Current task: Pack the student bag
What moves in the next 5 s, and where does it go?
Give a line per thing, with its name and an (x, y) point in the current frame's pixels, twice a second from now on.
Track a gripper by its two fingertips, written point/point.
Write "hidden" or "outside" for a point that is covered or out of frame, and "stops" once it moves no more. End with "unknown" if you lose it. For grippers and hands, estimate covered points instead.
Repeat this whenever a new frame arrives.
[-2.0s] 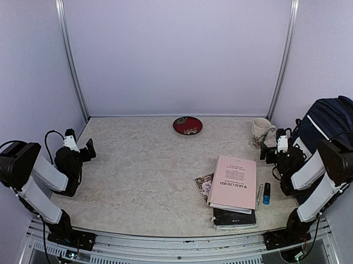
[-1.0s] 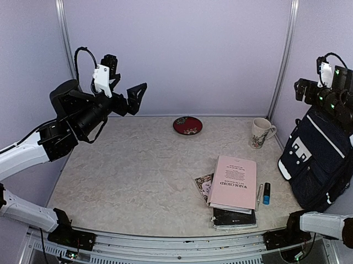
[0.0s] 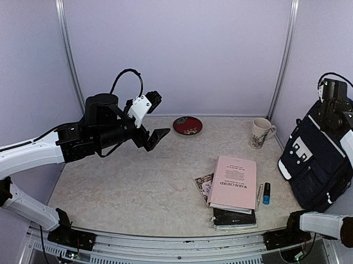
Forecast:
navy backpack: (320, 155) (317, 146) (293, 119) (227, 120) (178, 131) (159, 137) (154, 141) (148, 141) stops
robot's left gripper: (150, 109)/(169, 131) (151, 108)/(169, 131) (153, 108)/(170, 130) (161, 81)/(171, 104) (131, 68)/(137, 74) (121, 101)/(127, 111) (126, 135)/(126, 136) (122, 129)/(123, 130) (127, 126)/(128, 126) (130, 126)/(131, 127) (133, 126)/(134, 127)
robot's right gripper: (331, 114)/(347, 107) (335, 111)/(336, 111) (330, 70)/(331, 70) (276, 59)/(276, 59) (198, 66)/(198, 64) (163, 79)/(163, 77) (161, 85)/(161, 83) (163, 83)/(174, 63) (158, 166)/(158, 142) (155, 165)/(153, 150) (149, 164)/(145, 155)

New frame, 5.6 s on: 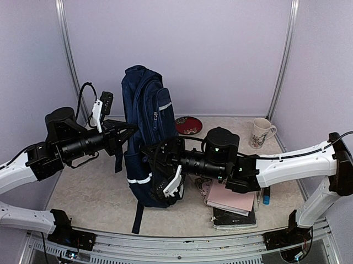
navy backpack: (151, 139) (152, 139) (152, 140) (151, 144) (149, 147) (147, 149) (147, 149) (149, 152) stops
robot's left gripper: (135, 126)/(136, 127) (136, 126)/(137, 126) (138, 129)/(138, 130) (138, 135)/(139, 136) (137, 125)/(148, 146) (129, 111)/(142, 123) (133, 118)/(135, 120) (125, 126)/(126, 128) (123, 128)/(124, 130) (123, 128)/(124, 130) (126, 126)/(127, 128)
robot's right gripper: (147, 157)/(144, 148) (146, 155)/(146, 155) (133, 115)/(133, 114) (153, 77)/(154, 76) (159, 88)/(159, 87) (150, 99)/(151, 98) (172, 86)/(172, 85) (195, 106)/(195, 106) (196, 128)/(196, 128) (195, 134)/(197, 133) (212, 99)/(219, 85)

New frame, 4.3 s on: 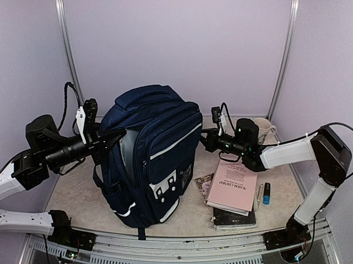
navy backpack: (149, 153) (150, 152) (153, 149) (151, 144) (145, 143) (154, 153) (155, 156) (156, 156) (156, 156) (153, 154) (148, 149)
pink Warm Chord book: (232, 184) (232, 184) (232, 184) (232, 184) (232, 184) (232, 184) (232, 185) (233, 188) (241, 167) (246, 162) (246, 176)
robot's left gripper: (123, 128)/(124, 130) (123, 127)/(125, 130) (131, 125)/(132, 128) (126, 113)/(128, 115) (123, 116)/(125, 118) (128, 131)/(129, 134) (131, 136)/(132, 139) (131, 136)/(132, 139) (131, 136)/(132, 139) (127, 131)/(128, 134) (121, 126)/(123, 128)
robot's right gripper: (195, 134)/(196, 134) (202, 122)/(213, 114) (202, 130)/(197, 107) (200, 153)/(190, 133) (213, 131)/(213, 113) (250, 156)/(264, 158) (248, 168)/(255, 172) (247, 168)/(248, 168) (251, 141)/(251, 141) (250, 130)/(250, 130) (234, 155)/(234, 155)

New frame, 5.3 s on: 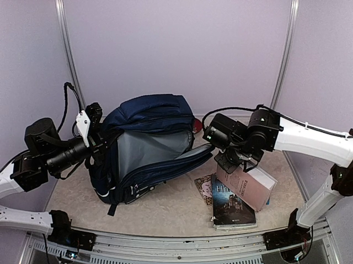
navy backpack: (146, 147) (144, 147) (143, 147) (143, 148) (143, 148) (144, 148) (144, 148) (149, 146) (155, 133) (161, 127) (162, 136)
pink Warm Chord book: (246, 183) (236, 183) (234, 182) (232, 183) (234, 184) (238, 182) (243, 177) (242, 161) (240, 158) (240, 158) (236, 157)
robot's left gripper: (120, 125)/(122, 128) (119, 125)/(120, 128) (117, 126)/(119, 128) (118, 126)/(119, 128) (118, 126)/(120, 129) (118, 126)/(120, 129) (119, 127)/(121, 129) (124, 126)/(126, 128) (136, 107)/(138, 108) (150, 107)/(152, 108) (155, 121)/(157, 121)
robot's right gripper: (227, 158)/(227, 158) (218, 156)/(218, 156) (213, 159)/(214, 159) (210, 162)/(213, 158) (208, 167)/(220, 155) (204, 171)/(222, 152) (203, 173)/(221, 155) (227, 151)/(247, 144) (260, 156)/(275, 165) (259, 158)/(267, 165) (260, 159)/(260, 159)

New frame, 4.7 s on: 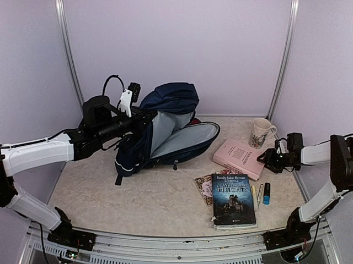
navy backpack: (163, 129) (162, 139) (161, 139) (155, 143) (150, 148) (145, 148) (143, 148) (139, 150) stops
pink Warm Chord book: (240, 158) (234, 156) (233, 156) (233, 156) (232, 156) (221, 157) (217, 157) (203, 153) (200, 152) (202, 153) (202, 153)
dark Wuthering Heights book: (233, 200) (233, 200) (233, 200) (233, 200) (233, 200) (229, 207) (227, 210) stops
robot's left gripper: (153, 111)/(155, 112) (155, 122)/(157, 123) (153, 122)/(155, 123) (153, 126)/(155, 126) (154, 137)/(156, 138) (152, 139)/(153, 140) (152, 140)/(154, 141) (155, 146)/(157, 147) (155, 147)/(157, 148) (156, 149)/(157, 150) (158, 150)/(159, 151)
robot's right gripper: (258, 158)/(265, 165) (259, 159)/(259, 159) (262, 142)/(262, 142) (256, 140)/(267, 143) (244, 147)/(257, 148) (230, 156)/(239, 156) (225, 152)/(238, 154) (212, 152)/(221, 158) (208, 143)/(217, 150) (214, 156)/(227, 162) (209, 156)/(219, 164)

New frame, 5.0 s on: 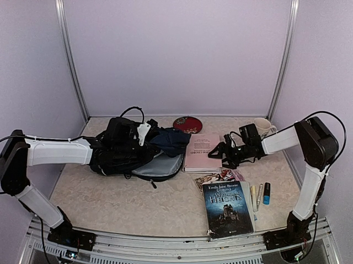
navy backpack: (138, 152) (139, 153) (140, 144) (137, 142) (133, 146) (136, 151) (138, 155) (144, 154) stops
pink Warm Chord book: (202, 153) (201, 147) (210, 132) (194, 134) (188, 157) (176, 164) (167, 164) (169, 165) (169, 165) (157, 164) (149, 163)
robot's left gripper: (158, 150)/(159, 151) (159, 151)/(161, 152) (149, 131)/(151, 132) (140, 122)/(142, 123) (140, 128)/(142, 129) (150, 139)/(152, 140) (152, 138)/(153, 140) (154, 136)/(156, 137) (154, 136)/(156, 138) (156, 140)/(157, 142) (155, 141)/(156, 142)
robot's right gripper: (208, 156)/(218, 164) (204, 151)/(208, 156) (215, 141)/(219, 143) (205, 151)/(210, 140) (207, 164)/(206, 153) (187, 167)/(185, 157) (172, 174)/(171, 151) (163, 181)/(169, 152) (197, 161)/(210, 149) (178, 170)/(187, 166) (162, 163)/(169, 163)

